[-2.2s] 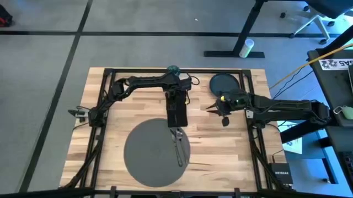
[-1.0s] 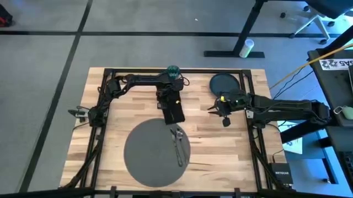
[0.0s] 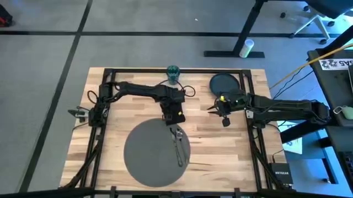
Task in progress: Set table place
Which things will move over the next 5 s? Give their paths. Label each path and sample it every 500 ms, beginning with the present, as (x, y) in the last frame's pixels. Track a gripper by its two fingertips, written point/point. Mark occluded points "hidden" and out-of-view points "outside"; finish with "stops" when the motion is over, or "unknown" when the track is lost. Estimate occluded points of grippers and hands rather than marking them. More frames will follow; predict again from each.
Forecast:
black folded napkin: (172, 107) (168, 104) (165, 102) (163, 101) (163, 101) (159, 100) (153, 100) (143, 103) (137, 105) stops
metal fork: (170, 106) (166, 104) (163, 102) (161, 101) (161, 101) (157, 99) (151, 99) (140, 102) (135, 104) stops
left gripper: (173, 114)/(176, 113) (167, 111)/(171, 110) (162, 108)/(165, 107) (159, 107)/(163, 106) (159, 107)/(163, 106) (156, 104)/(160, 103) (151, 104)/(154, 103) (141, 107)/(145, 106) (136, 108)/(140, 107) (142, 113)/(145, 111) (150, 126)/(153, 124)

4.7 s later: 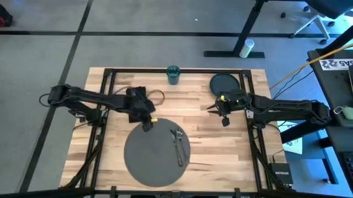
round gray placemat: (157, 152) (157, 152) (158, 152) (159, 151) (159, 151) (160, 151) (160, 151) (163, 148) (169, 145) (172, 143) (178, 139)
metal knife: (176, 147) (176, 147) (177, 148) (178, 148) (179, 148) (179, 148) (179, 148) (183, 147) (188, 145) (192, 143) (197, 140)
metal spoon: (182, 145) (182, 145) (183, 146) (184, 147) (185, 147) (185, 147) (185, 147) (189, 146) (194, 145) (198, 143) (204, 140)
left gripper: (145, 117)/(148, 114) (153, 131)/(156, 130) (157, 133)/(159, 131) (161, 130)/(163, 129) (159, 139)/(162, 138) (151, 149)/(154, 148) (143, 160)/(146, 158) (146, 158)/(148, 156) (150, 154)/(153, 152) (152, 152)/(155, 151) (155, 148)/(158, 146)
right gripper: (206, 109)/(207, 112) (206, 108)/(206, 111) (206, 108)/(207, 111) (206, 111)/(206, 114) (201, 122)/(202, 124) (193, 129)/(194, 130) (185, 135)/(186, 137) (185, 135)/(186, 137) (191, 135)/(192, 137) (194, 134)/(195, 136) (199, 132)/(200, 134)

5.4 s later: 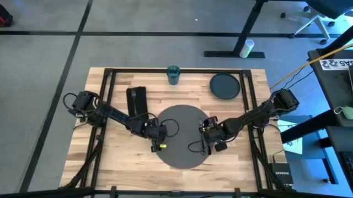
black folded napkin: (137, 105) (137, 105) (137, 105) (137, 105) (137, 105) (137, 106) (138, 113) (139, 120) (139, 124) (139, 128) (140, 129)
metal fork: (135, 104) (135, 104) (135, 104) (135, 104) (135, 105) (135, 106) (136, 113) (136, 120) (137, 124) (137, 127) (137, 129)
left gripper: (158, 145)/(161, 143) (157, 144)/(160, 142) (157, 143)/(160, 141) (154, 139)/(157, 137) (147, 130)/(150, 129) (138, 120)/(141, 119) (138, 128)/(141, 127) (139, 135)/(142, 134) (139, 139)/(142, 137) (139, 142)/(142, 141) (141, 138)/(144, 136)
right gripper: (204, 130)/(205, 133) (204, 129)/(206, 132) (205, 128)/(207, 132) (205, 126)/(207, 131) (205, 124)/(206, 129) (204, 122)/(206, 127) (204, 122)/(206, 127) (204, 122)/(206, 127) (204, 122)/(206, 127) (204, 122)/(206, 128) (202, 119)/(203, 125)

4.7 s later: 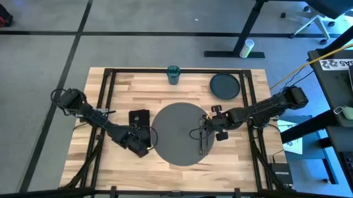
dark blue plate: (224, 86) (224, 86) (224, 86) (224, 86) (224, 86) (224, 86) (224, 86) (224, 86) (224, 86) (220, 86) (217, 87)
left gripper: (139, 144)/(142, 142) (143, 134)/(145, 133) (147, 127)/(149, 125) (144, 124)/(147, 123) (144, 123)/(147, 122) stops
right gripper: (204, 122)/(206, 128) (202, 115)/(203, 122) (202, 106)/(203, 114) (202, 105)/(204, 113) (204, 101)/(206, 110) (206, 98)/(208, 107) (208, 95)/(211, 104) (214, 93)/(216, 102) (219, 93)/(221, 100) stops

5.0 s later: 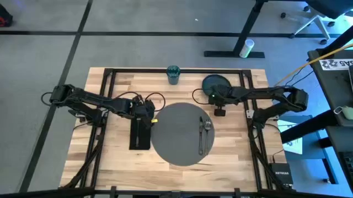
dark blue plate: (217, 87) (199, 94) (186, 109) (181, 121) (180, 126) (179, 128) stops
left gripper: (146, 122)/(148, 120) (146, 120)/(149, 118) (146, 115)/(149, 114) (146, 105)/(149, 103) (145, 99)/(148, 98) (145, 98)/(148, 97) (145, 98)/(148, 97) (145, 99)/(148, 98) (150, 101)/(153, 100) (155, 100)/(157, 98) (155, 97)/(158, 96)
right gripper: (220, 95)/(221, 98) (203, 101)/(205, 104) (190, 114)/(192, 116) (184, 126)/(186, 128) (182, 130)/(184, 133) (182, 130)/(183, 135) (181, 130)/(183, 137) (183, 121)/(186, 130) (182, 95)/(184, 105) (179, 77)/(180, 88) (174, 70)/(175, 83)

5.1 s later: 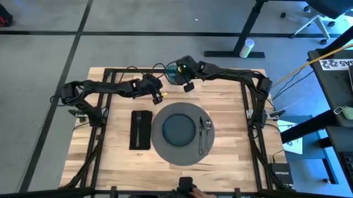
teal drinking glass: (173, 74) (173, 74) (176, 72) (194, 83) (205, 92) (206, 97) (207, 100) stops
left gripper: (155, 97)/(158, 95) (154, 96)/(157, 94) (154, 96)/(157, 94) (154, 95)/(157, 94) (153, 95)/(156, 93) (153, 95)/(156, 93) (153, 95)/(156, 93) (152, 95)/(155, 94) (151, 98)/(153, 96) (149, 103)/(151, 101) (148, 106)/(149, 105)
right gripper: (173, 69)/(174, 82) (173, 70)/(174, 80) (175, 69)/(176, 78) (192, 80)/(194, 88) (203, 88)/(205, 97) (204, 94)/(206, 102) (205, 97)/(208, 105) (206, 96)/(208, 106) (208, 96)/(210, 107) (215, 100)/(214, 108) (219, 103)/(216, 109)

